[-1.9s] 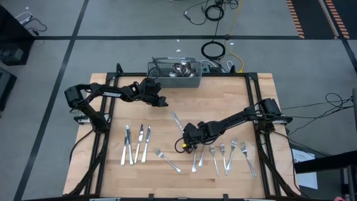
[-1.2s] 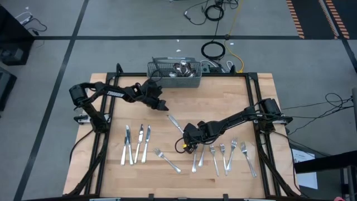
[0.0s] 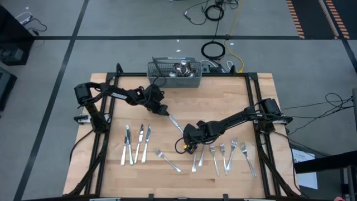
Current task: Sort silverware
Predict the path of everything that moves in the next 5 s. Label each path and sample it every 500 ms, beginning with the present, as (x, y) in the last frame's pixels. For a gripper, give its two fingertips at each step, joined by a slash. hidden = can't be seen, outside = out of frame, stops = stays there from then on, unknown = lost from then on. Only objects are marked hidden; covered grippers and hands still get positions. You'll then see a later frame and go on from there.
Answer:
robot's right gripper: (189, 139)/(189, 139) (189, 139)/(189, 139) (189, 139)/(189, 139) (189, 139)/(189, 139) (189, 139)/(189, 139) (189, 139)/(189, 139) (189, 139)/(189, 139) (183, 133)/(185, 130) (182, 133)/(185, 128) (179, 132)/(182, 128) (181, 131)/(181, 130)

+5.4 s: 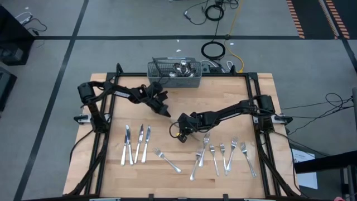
silver table knife: (185, 130) (183, 106) (171, 75) (154, 54) (153, 57) (155, 59) (157, 67) stops
robot's left gripper: (170, 116)/(171, 116) (166, 95)/(166, 95) (151, 76)/(151, 76) (139, 69)/(139, 70) (137, 67)/(137, 68) (137, 67)/(137, 68) (137, 67)/(137, 68) (138, 74)/(138, 74) (135, 108)/(135, 109) (139, 122)/(139, 123) (141, 140)/(141, 140)
robot's right gripper: (180, 129)/(180, 129) (181, 110)/(181, 110) (170, 65)/(170, 65) (150, 52)/(150, 52) (152, 54)/(152, 54) (154, 55)/(154, 55) (152, 58)/(153, 58) (147, 79)/(148, 78) (174, 114)/(174, 113) (172, 128)/(172, 127) (173, 139)/(173, 138)

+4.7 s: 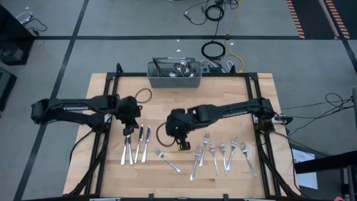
silver table knife: (139, 144) (139, 144) (139, 144) (139, 144) (139, 144) (139, 144) (139, 144) (137, 146) (134, 150) stops
robot's left gripper: (139, 127)/(139, 128) (139, 144)/(139, 144) (141, 153)/(141, 153) (157, 149)/(157, 149) (153, 147)/(153, 148) (152, 150)/(149, 154) (157, 151)/(155, 156) (160, 155)/(158, 158) (160, 151)/(160, 151) (155, 140)/(155, 141) (144, 139)/(144, 139)
robot's right gripper: (172, 135)/(172, 134) (177, 143)/(177, 142) (182, 147)/(181, 146) (183, 151)/(183, 150) (181, 154)/(180, 152) (177, 155)/(177, 153) (178, 159)/(178, 157) stops

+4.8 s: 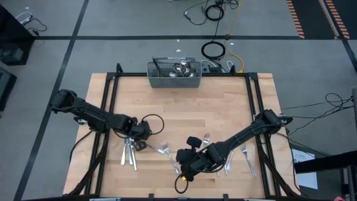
silver table knife: (148, 145) (148, 145) (148, 145) (153, 138) (171, 102) stops
robot's left gripper: (143, 137)/(143, 137) (152, 146)/(152, 146) (151, 153)/(151, 153) (157, 140)/(157, 140) (165, 116)/(165, 117) (154, 95)/(154, 95) (146, 93)/(146, 94) (142, 93)/(143, 93) stops
robot's right gripper: (179, 158)/(180, 157) (180, 158)/(180, 156) (181, 158)/(181, 156) (181, 156)/(181, 155) (178, 139)/(179, 138) (175, 106)/(175, 106) (173, 99)/(173, 99) (172, 93)/(172, 93) (175, 112)/(175, 112) (175, 119)/(175, 119) (182, 118)/(182, 118)

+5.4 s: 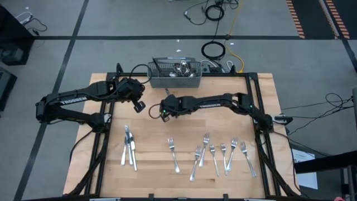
robot's left gripper: (142, 93)/(142, 94) (142, 93)/(142, 94) (142, 93)/(142, 94) (145, 92)/(146, 92) (143, 93)/(143, 94) (143, 94)/(143, 94) (142, 94)/(142, 95) (141, 95)/(142, 96) (141, 96)/(142, 96) (141, 98)/(142, 98) (146, 102)/(146, 103)
robot's right gripper: (172, 109)/(172, 109) (172, 112)/(172, 112) (180, 113)/(180, 113) (184, 110)/(184, 110) (172, 96)/(172, 96) (169, 95)/(169, 95) (169, 96)/(169, 96) (169, 95)/(169, 95) (167, 101)/(167, 101) (170, 103)/(170, 103) (188, 103)/(188, 103)

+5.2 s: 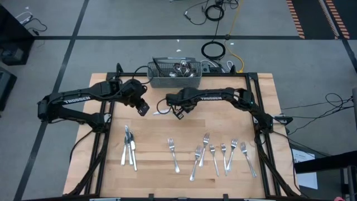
robot's left gripper: (147, 104)/(147, 104) (148, 109)/(148, 110) (148, 109)/(149, 109) (149, 108)/(149, 108) (151, 115)/(154, 114) (148, 117)/(150, 115) (146, 121)/(149, 119) (146, 119)/(149, 116) (150, 120)/(152, 117) (148, 119)/(151, 116) (146, 113)/(146, 113)
robot's right gripper: (189, 107)/(189, 107) (187, 105)/(187, 105) (187, 106)/(187, 106) (186, 106)/(186, 106) (185, 106)/(185, 106) (182, 105)/(182, 105) (181, 105)/(181, 105) stops

